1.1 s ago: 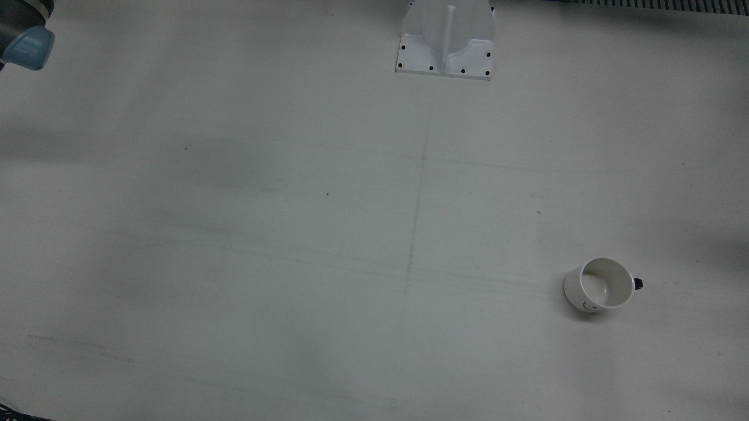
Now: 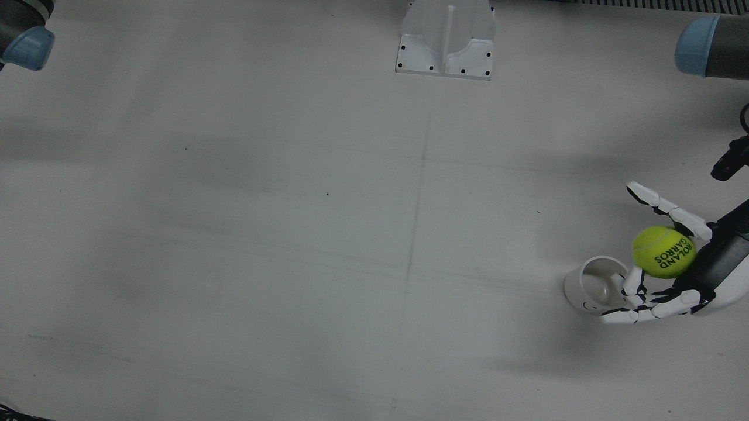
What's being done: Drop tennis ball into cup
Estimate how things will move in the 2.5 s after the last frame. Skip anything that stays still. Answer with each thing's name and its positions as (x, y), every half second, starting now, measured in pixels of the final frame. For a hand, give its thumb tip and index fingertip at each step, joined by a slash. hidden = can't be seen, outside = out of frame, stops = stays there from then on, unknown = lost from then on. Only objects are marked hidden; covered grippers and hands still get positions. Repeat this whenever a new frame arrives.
yellow tennis ball: (664, 251) (634, 246) (622, 263) (609, 280) (601, 290) (598, 291)
white and black robot hand: (628, 186)/(602, 318) (600, 187)/(575, 309) (603, 199)/(593, 328) (605, 210)/(612, 348) (606, 216)/(621, 358) outside

